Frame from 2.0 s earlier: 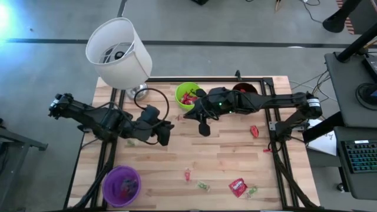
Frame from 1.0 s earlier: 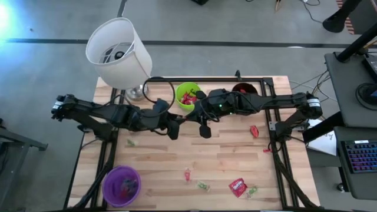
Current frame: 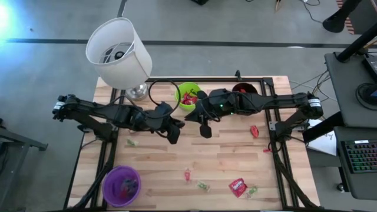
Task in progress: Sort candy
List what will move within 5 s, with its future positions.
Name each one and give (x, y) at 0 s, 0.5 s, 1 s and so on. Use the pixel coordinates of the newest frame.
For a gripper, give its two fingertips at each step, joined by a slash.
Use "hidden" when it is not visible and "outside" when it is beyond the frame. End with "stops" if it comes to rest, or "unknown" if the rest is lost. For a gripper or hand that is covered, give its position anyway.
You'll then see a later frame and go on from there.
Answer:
small red candy in clear wrapper: (183, 122) hidden hidden hidden hidden hidden hidden (124, 193) stops
robot's left gripper: (184, 124)/(184, 125) (182, 132)/(182, 133) (155, 164)/(155, 165) (122, 182)/(123, 183) (120, 183)/(121, 186) (142, 165)/(144, 169) (147, 158)/(148, 163) stops
robot's right gripper: (185, 118)/(185, 117) (188, 119)/(188, 114) (197, 121)/(197, 116) (197, 123)/(197, 118) (209, 128)/(209, 122) (235, 134)/(236, 129) (241, 152)/(244, 146) (242, 171)/(246, 167) (238, 179)/(241, 175) (240, 181)/(245, 176) (240, 188)/(245, 184)

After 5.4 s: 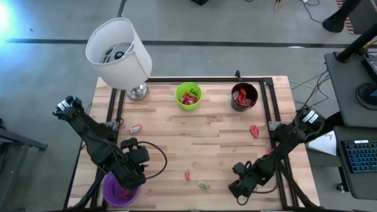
pink square candy packet: hidden hidden (225, 166) (211, 137) (199, 109) (191, 95) (188, 98) stops
robot's left gripper: (147, 160)/(148, 165) (144, 163)/(145, 168) (145, 141)/(146, 146) (148, 127)/(150, 132) (149, 118)/(152, 122) (149, 109)/(152, 113) (147, 109)/(151, 113) (141, 115)/(146, 123) (134, 123)/(138, 130) (131, 128)/(135, 133) (132, 126)/(136, 131)
robot's right gripper: (240, 188)/(244, 186) (241, 188)/(241, 188) (228, 165)/(228, 165) (212, 135)/(212, 135) (203, 106)/(203, 106) (195, 93)/(195, 93) (187, 94)/(189, 92) (189, 94)/(192, 90) (192, 96)/(195, 92) stops

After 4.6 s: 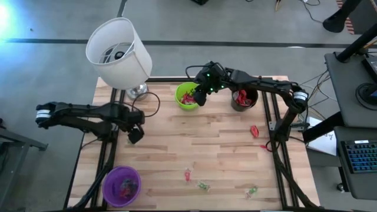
red and white wrapped candy: (135, 128) (138, 126) (139, 125) hidden hidden hidden hidden (184, 117) (185, 115) (185, 113) hidden
robot's left gripper: (131, 127)/(135, 133) (131, 126)/(136, 131) (130, 127)/(134, 133) (133, 128)/(135, 131) (137, 131)/(138, 132) (155, 123)/(155, 124) (173, 119)/(173, 120) (182, 119)/(182, 120) (183, 117)/(183, 118) stops
robot's right gripper: (192, 94)/(194, 89) (193, 96)/(195, 92) (194, 97)/(196, 93) (196, 99)/(198, 94) (197, 105)/(198, 101) (199, 111)/(199, 108) (197, 115)/(197, 113) (189, 113)/(189, 109) (189, 115)/(189, 110) (186, 115)/(187, 112) (186, 113)/(186, 113)

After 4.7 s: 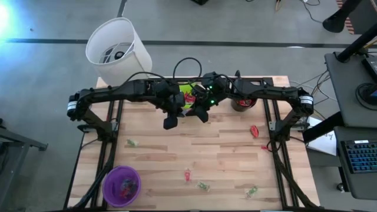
robot's left gripper: (184, 115)/(184, 116) (184, 113)/(184, 114) (181, 106)/(181, 111) (170, 109)/(170, 114) (166, 110)/(166, 115) (164, 111)/(164, 116) stops
robot's right gripper: (186, 114)/(186, 112) (187, 113)/(187, 113) (194, 115)/(194, 115) (218, 100)/(218, 100) (238, 89)/(238, 88) (242, 90)/(242, 90) (240, 88)/(240, 88) (242, 88)/(242, 88) (242, 91)/(242, 91) (242, 91)/(242, 91) (238, 98)/(239, 96)

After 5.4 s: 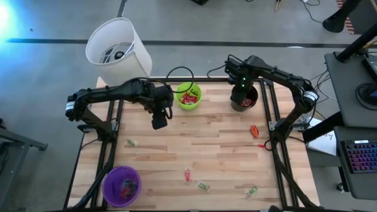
red wrapped candy: (254, 131) (254, 131) (254, 131) (254, 131) (255, 132) (255, 132) hidden hidden hidden hidden (244, 99)
robot's left gripper: (162, 111)/(163, 116) (159, 112)/(161, 117) (154, 113)/(155, 118) (154, 113)/(155, 118) (154, 113)/(155, 118) (154, 113)/(155, 118) (154, 113)/(155, 118) (154, 113)/(155, 118) (154, 113)/(155, 118) (155, 113)/(155, 118) (166, 121)/(165, 126)
robot's right gripper: (241, 95)/(243, 91) (247, 99)/(250, 96) (247, 109)/(251, 105) (256, 123)/(262, 119) (253, 130)/(259, 127) (253, 133)/(258, 131) (251, 133)/(252, 133) (234, 114)/(235, 113) (242, 94)/(243, 94) (244, 92)/(248, 90) (233, 89)/(237, 87)

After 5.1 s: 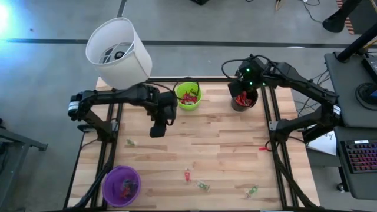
robot's left gripper: (166, 124)/(165, 129) (181, 137)/(180, 142) (181, 156)/(177, 164) (196, 154)/(192, 163) (201, 171)/(197, 179) (205, 181)/(202, 190) (206, 179)/(203, 188) (205, 181)/(203, 188) (202, 183)/(201, 187) (194, 179)/(194, 179) (180, 176)/(180, 176)
robot's right gripper: (233, 88)/(237, 86) (232, 89)/(236, 88) (228, 98)/(232, 96) (228, 102)/(231, 100) (238, 110)/(242, 107) (238, 118)/(241, 115) (238, 120)/(241, 117) (238, 120)/(241, 116) (239, 120)/(242, 116) (241, 118)/(244, 114) (242, 116)/(245, 112)

